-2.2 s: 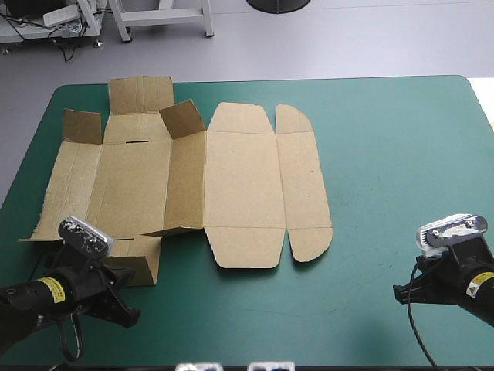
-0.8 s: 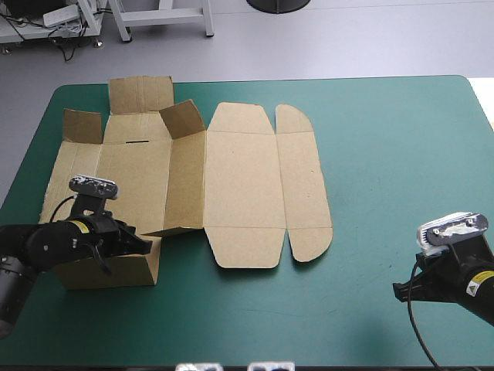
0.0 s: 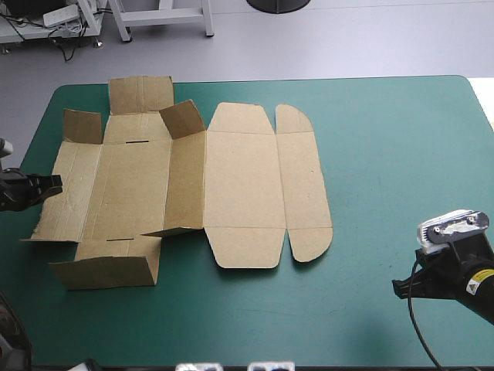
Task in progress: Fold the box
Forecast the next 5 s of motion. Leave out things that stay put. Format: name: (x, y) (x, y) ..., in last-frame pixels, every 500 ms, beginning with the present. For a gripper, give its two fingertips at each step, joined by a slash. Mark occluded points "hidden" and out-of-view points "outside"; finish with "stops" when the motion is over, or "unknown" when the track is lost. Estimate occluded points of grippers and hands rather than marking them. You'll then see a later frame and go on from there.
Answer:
brown cardboard box: (182, 184) (182, 184) (182, 184) (183, 184) (201, 182) (233, 169) (245, 184) (254, 204) (263, 222) (271, 235) (276, 242)
left gripper: (59, 186)/(60, 190) (53, 187)/(53, 193) (53, 212)/(44, 222) (70, 196)/(64, 207) (100, 192)/(96, 199) (130, 149)/(126, 154) (162, 134)/(159, 136) (194, 125)/(193, 124) (225, 122)/(225, 118) (251, 137)/(251, 133) (243, 149)/(243, 145)
right gripper: (420, 264)/(418, 267) (420, 264)/(418, 267) (420, 264)/(418, 267) (420, 263)/(418, 266) (420, 263)/(418, 266) (420, 263)/(418, 266) (425, 235)/(423, 238) (430, 202)/(429, 205) (430, 165)/(428, 168) (408, 116)/(406, 119) (380, 110)/(379, 113)

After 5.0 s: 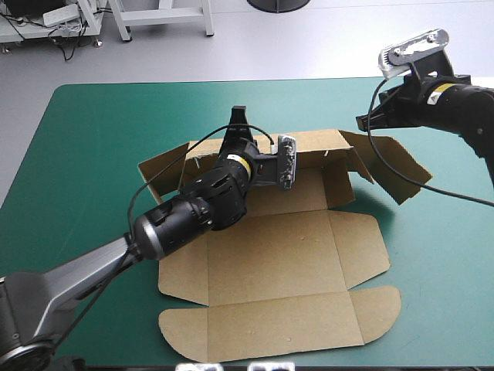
brown cardboard box: (276, 242) (260, 239) (250, 236) (246, 237) (244, 238) (242, 239) (241, 242) (240, 244) (240, 244) (241, 241) (247, 241)
left gripper: (244, 148)/(244, 145) (230, 146)/(230, 142) (223, 145)/(223, 141) (223, 145)/(223, 141) (223, 145)/(223, 141) (224, 145)/(224, 141) (226, 147)/(226, 143) stops
right gripper: (381, 111)/(380, 114) (359, 102)/(358, 105) (344, 110)/(344, 113) (337, 123)/(337, 126) (331, 135)/(332, 139) (325, 163)/(325, 167) (318, 191)/(319, 194) (314, 197)/(321, 190) (301, 196)/(318, 180) (295, 187)/(314, 173) (297, 180)/(317, 169)

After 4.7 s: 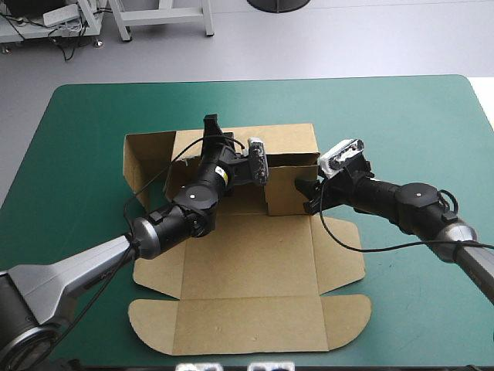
brown cardboard box: (242, 239) (250, 242) (250, 242) (251, 245) (254, 250) (257, 256) (267, 261) (284, 260) (295, 257) (298, 252) (299, 245)
left gripper: (227, 145)/(227, 141) (230, 151)/(230, 147) (230, 152)/(230, 148) (232, 161)/(231, 154) (238, 184)/(235, 170) (244, 207)/(239, 186) (155, 192)/(158, 195) (87, 177)/(90, 181) (81, 168)/(83, 171) (79, 166)/(81, 168) (77, 165)/(79, 167)
right gripper: (295, 183)/(315, 170) (299, 179)/(318, 168) (305, 176)/(317, 170) (308, 175)/(315, 171) (306, 177)/(313, 173) (303, 179)/(310, 174) (311, 180)/(318, 176) (338, 183)/(344, 180) (339, 174)/(346, 172) (330, 150)/(337, 147) (325, 135)/(335, 130)

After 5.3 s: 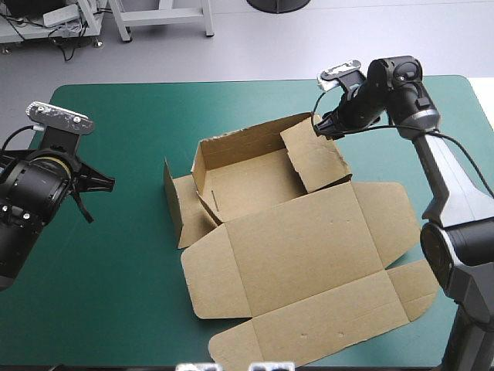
brown cardboard box: (299, 240) (299, 240) (299, 240) (312, 207) (328, 166) (316, 157) (316, 160) (312, 178) (307, 187) (298, 189) (291, 187)
left gripper: (78, 164)/(80, 166) (80, 165)/(82, 167) (82, 165)/(85, 168) (79, 161)/(81, 164) (74, 155)/(76, 158) (117, 146)/(117, 150) (170, 129)/(170, 133) (196, 130)/(196, 136) (207, 131)/(207, 137) (201, 138)/(202, 137) (197, 140)/(198, 137)
right gripper: (326, 138)/(341, 129) (325, 149)/(338, 142) (323, 160)/(335, 155) (349, 126)/(359, 123) (380, 81)/(389, 81) (380, 74)/(389, 74) (376, 75)/(385, 75) (356, 86)/(364, 86) (336, 93)/(344, 93) (324, 96)/(332, 96) (315, 96)/(322, 96)

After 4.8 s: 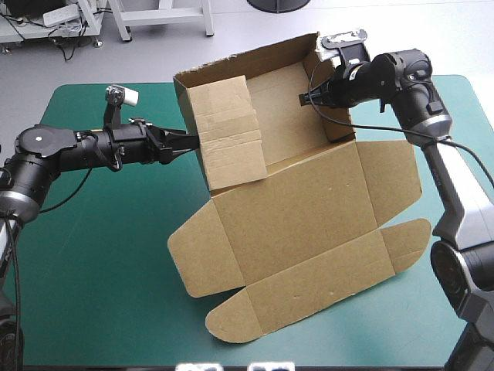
brown cardboard box: (293, 189) (286, 185) (269, 183) (249, 180) (243, 181) (253, 201) (255, 234) (257, 249) stops
left gripper: (198, 141)/(200, 138) (198, 140)/(192, 136) (194, 143)/(178, 137) (182, 139)/(169, 138) (181, 129)/(173, 132) (189, 145)/(181, 147) (191, 169)/(183, 172) (192, 182)/(184, 184) (193, 184)/(186, 186) (198, 190)/(181, 189) (201, 196)/(163, 188)
right gripper: (316, 98)/(324, 98) (311, 95)/(319, 95) (302, 94)/(310, 94) (291, 94)/(299, 94) (291, 98)/(299, 98) (299, 120)/(307, 119) (303, 153)/(310, 152) (304, 169)/(311, 167) (303, 171)/(310, 170) (291, 175)/(319, 166) (286, 173)/(328, 161)

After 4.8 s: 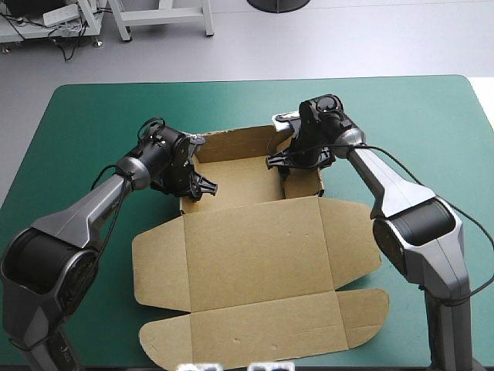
brown cardboard box: (259, 251) (262, 250) (262, 250) (262, 250) (262, 250) (262, 250) (269, 244) (348, 194) (399, 188) (424, 190) (425, 194)
left gripper: (198, 198)/(164, 191) (205, 190)/(160, 181) (187, 164)/(160, 157) (143, 159)/(131, 147) (119, 209)/(112, 195) (108, 252)/(100, 238) (103, 261)/(95, 247) (101, 263)/(93, 249) stops
right gripper: (283, 177)/(326, 165) (291, 163)/(332, 153) (300, 147)/(339, 136) (301, 148)/(339, 137) (299, 158)/(334, 147) (301, 171)/(320, 164) (307, 167)/(315, 164) (405, 142)/(413, 143) outside outside outside

